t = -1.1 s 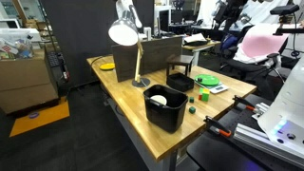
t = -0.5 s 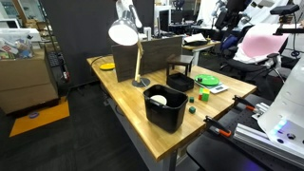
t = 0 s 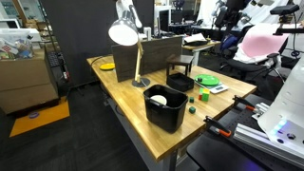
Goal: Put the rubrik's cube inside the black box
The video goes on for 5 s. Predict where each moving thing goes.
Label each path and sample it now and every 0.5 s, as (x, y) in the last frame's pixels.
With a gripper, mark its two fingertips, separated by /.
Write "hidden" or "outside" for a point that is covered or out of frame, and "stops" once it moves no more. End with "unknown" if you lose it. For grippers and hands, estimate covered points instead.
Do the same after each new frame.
gripper: (225, 35)/(216, 36) (224, 45)/(220, 46) (222, 47)/(221, 49) (221, 48)/(219, 50) (217, 57)/(215, 61) (217, 55)/(215, 59) (214, 63)/(212, 67) (210, 75)/(208, 79) (209, 75)/(207, 79) (207, 80)/(205, 84) (204, 88)/(202, 91)

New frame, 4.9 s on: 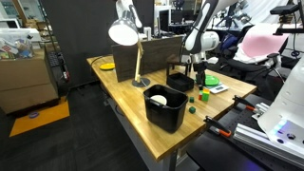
multicolored Rubik's cube: (204, 95) (204, 95) (204, 95) (206, 94) (207, 84) (205, 72) (205, 67) (200, 66) (192, 65) (187, 70) (182, 74)
gripper: (204, 86)/(201, 90) (205, 91)/(202, 94) (206, 93)/(204, 96) (209, 93)/(207, 95) (212, 82)/(208, 83) (210, 65)/(206, 67) (209, 65)/(206, 67) (205, 61)/(201, 64) (195, 62)/(191, 65) (185, 65)/(182, 67) (184, 72)/(181, 74)

